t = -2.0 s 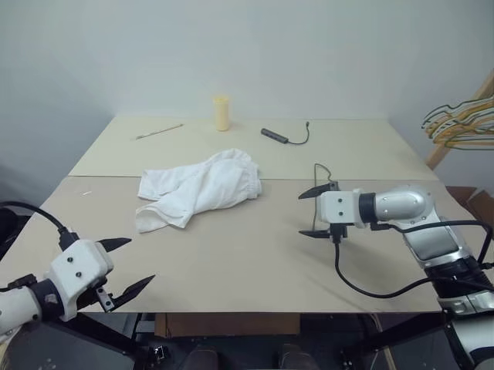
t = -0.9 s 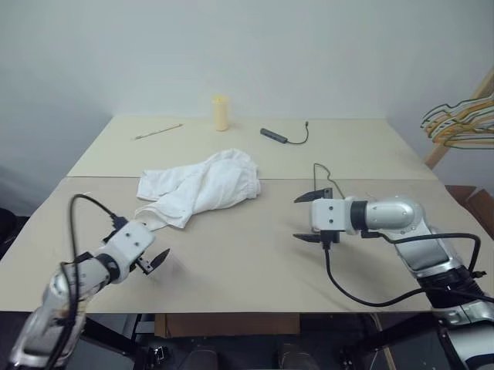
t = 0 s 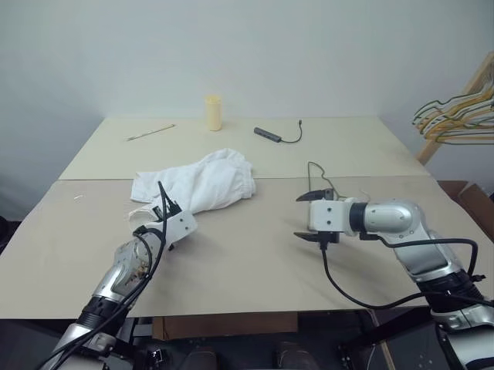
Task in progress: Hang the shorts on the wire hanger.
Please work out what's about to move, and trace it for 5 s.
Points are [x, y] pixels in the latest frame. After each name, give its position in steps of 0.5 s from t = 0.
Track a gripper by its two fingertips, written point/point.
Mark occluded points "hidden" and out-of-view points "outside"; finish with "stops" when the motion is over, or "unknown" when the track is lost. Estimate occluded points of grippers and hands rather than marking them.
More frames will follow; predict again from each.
white shorts: [194, 187] [192, 194] [191, 204] [193, 211] [194, 210] [204, 215] [210, 217] [202, 39] [202, 181] [197, 235] [199, 251]
green wire hanger: [325, 196] [322, 195] [318, 195] [317, 195] [318, 195] [324, 196] [317, 197] [315, 190] [305, 193] [315, 196] [317, 196]
left gripper: [164, 220]/[178, 231] [174, 239]/[176, 243] [173, 259]/[173, 264] [168, 262]/[168, 266] [155, 256]/[155, 261] [146, 262]/[146, 266] [137, 224]/[137, 228] [68, 2]/[70, 6] [122, 203]/[122, 207] [120, 320]/[120, 325] [111, 314]/[116, 351]
right gripper: [296, 200]/[293, 233] [290, 195]/[288, 228] [277, 193]/[277, 222] [267, 202]/[270, 225] [259, 210]/[262, 218] [278, 226]/[281, 230] [281, 213]/[283, 217] [281, 6]/[284, 10] [274, 171]/[275, 176] [280, 247]/[283, 252] [293, 248]/[305, 269]

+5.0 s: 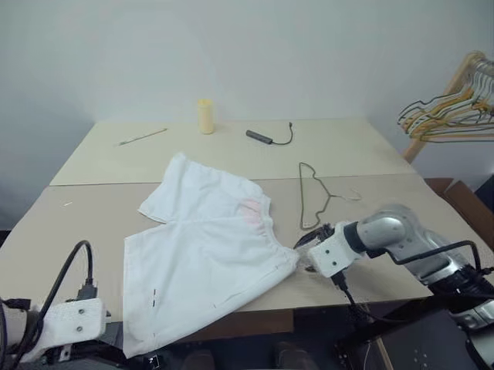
white shorts: [199, 251] [198, 251] [194, 255] [179, 260] [176, 261] [176, 261] [175, 261] [171, 263] [166, 267] stops
green wire hanger: [317, 196] [316, 195] [311, 192] [298, 189] [294, 189] [294, 190] [286, 173] [262, 137] [235, 140] [230, 140] [200, 117]
left gripper: [111, 314]/[116, 351] [122, 247]/[128, 289] [153, 222]/[160, 263] [176, 207]/[184, 249] [189, 209]/[198, 252] [202, 200]/[215, 242] [205, 169]/[223, 194] [206, 128]/[211, 130] [201, 122]/[205, 122] [196, 123]/[199, 125] [165, 97]/[168, 99]
right gripper: [293, 248]/[305, 269] [301, 202]/[287, 218] [314, 208]/[306, 221] [305, 193]/[292, 207] [300, 199]/[289, 215] [298, 208]/[294, 218] [293, 205]/[292, 210] [281, 187]/[279, 190] [264, 193]/[261, 197] [262, 191]/[259, 194] [274, 169]/[260, 196]

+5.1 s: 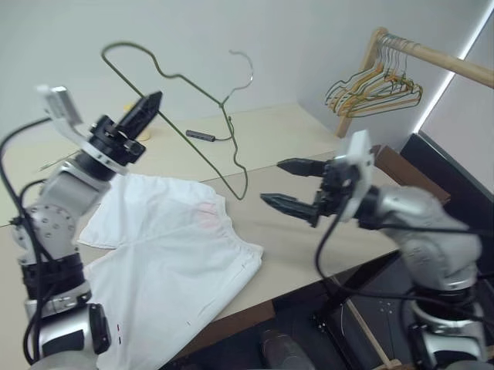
white shorts: [165, 267] [170, 264] [173, 261] [174, 261] [174, 261] [173, 261] stops
green wire hanger: [194, 113] [191, 89] [195, 89] [201, 93] [214, 87] [246, 106] [279, 178] [286, 215] [280, 222] [273, 223] [266, 222]
left gripper: [159, 92]/[162, 94] [143, 69]/[148, 72] [147, 68]/[151, 71] [154, 72]/[159, 75] [178, 96]/[185, 106] [207, 153]/[216, 176] [196, 203]/[201, 236] [192, 225]/[196, 261] [192, 230]/[195, 267] stops
right gripper: [276, 164]/[260, 196] [264, 198]/[260, 218] [250, 196]/[245, 213] [247, 196]/[243, 207] [246, 195]/[244, 199] [262, 204]/[260, 207] [296, 241]/[295, 244] [306, 261]/[305, 265] [305, 267]/[304, 271] [311, 270]/[310, 274] [306, 263]/[305, 267]

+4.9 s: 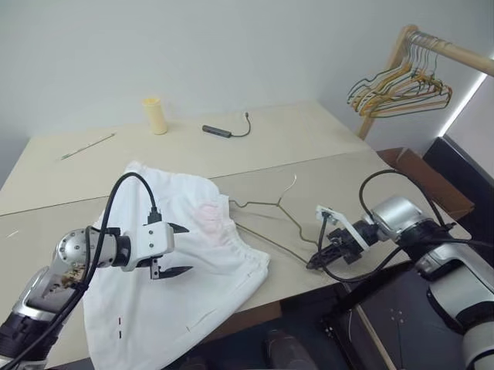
white shorts: [170, 261] [169, 261] [172, 259] [174, 256] [179, 251] [173, 258] [169, 263] [166, 266] stops
green wire hanger: [266, 222] [263, 220] [255, 209] [250, 199] [245, 185] [225, 195] [212, 206] [206, 208] [204, 209] [202, 202] [199, 190]
left gripper: [190, 231]/[193, 267] [189, 234]/[193, 270] [190, 232]/[194, 267] [192, 232]/[196, 267] [194, 233]/[198, 267] [170, 169]/[181, 207] [165, 161]/[170, 197] [172, 183]/[171, 207] [172, 194]/[174, 207] [167, 191]/[173, 202] [163, 183]/[169, 193]
right gripper: [307, 264]/[306, 267] [302, 262]/[301, 266] [290, 249]/[289, 253] [283, 239]/[282, 243] [275, 227]/[274, 231] [265, 230]/[265, 233] [259, 233]/[258, 236] [256, 232]/[255, 236] [256, 232]/[255, 236] [262, 214]/[258, 226] [262, 206]/[255, 224]

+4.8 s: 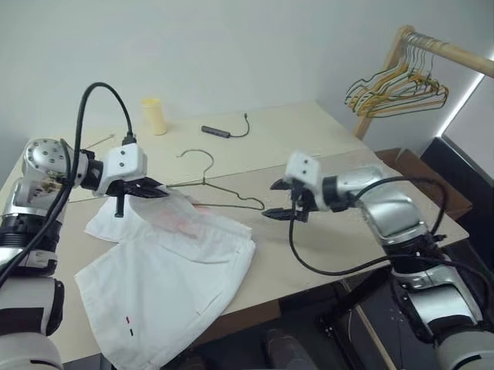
white shorts: [164, 265] [160, 266] [160, 267] [171, 269] [179, 270] [185, 268] [187, 266] [201, 245] [204, 245] [207, 246] [208, 249]
green wire hanger: [200, 193] [197, 187] [198, 187] [195, 195] [191, 200] [194, 194] [185, 204] [193, 190] [197, 187] [199, 189] [200, 192]
left gripper: [164, 185]/[169, 195] [162, 180]/[168, 191] [163, 182]/[169, 191] [156, 190]/[164, 201] [153, 195]/[160, 205] [155, 190]/[163, 200] [147, 198]/[154, 208] [151, 183]/[158, 193] [155, 180]/[163, 190] [158, 181]/[166, 191] [160, 184]/[168, 194]
right gripper: [270, 188]/[261, 214] [249, 232]/[245, 240] [243, 242]/[242, 246] [259, 234]/[258, 237] [266, 227]/[265, 230] [271, 223]/[270, 226] [269, 214]/[268, 217] [249, 181]/[246, 185] [245, 181]/[240, 194] [246, 184]/[237, 202] [249, 190]/[238, 205]

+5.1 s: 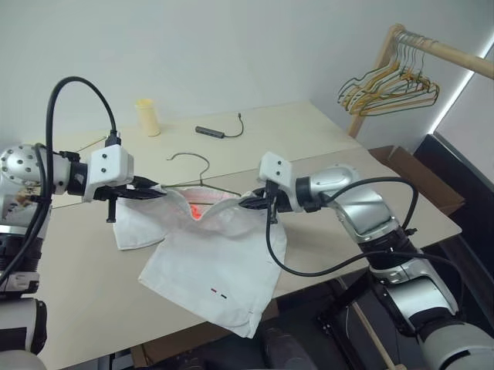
white shorts: [208, 249] [211, 248] [245, 227] [321, 207] [377, 193] [407, 183] [409, 184] [408, 185] [407, 185] [405, 185] [417, 192]
green wire hanger: [200, 193] [207, 191] [268, 163] [371, 149] [444, 137] [479, 129] [484, 130] [484, 131] [484, 131] [483, 133] hidden
left gripper: [160, 184]/[168, 194] [164, 173]/[167, 207] [162, 137]/[178, 176] [180, 129]/[199, 167] [188, 126]/[207, 163] [189, 124]/[208, 162] [190, 123]/[208, 162] [189, 122]/[208, 162] [190, 121]/[209, 162] [189, 126]/[208, 166] [173, 156]/[195, 189]
right gripper: [250, 192]/[239, 203] [255, 194]/[245, 205] [299, 186]/[297, 190] [356, 169]/[353, 173] [410, 155]/[407, 158] [458, 143]/[456, 146] [460, 142]/[457, 146] [458, 142]/[456, 146] [469, 122]/[465, 135] [468, 64]/[484, 78] [319, 112]/[335, 137]

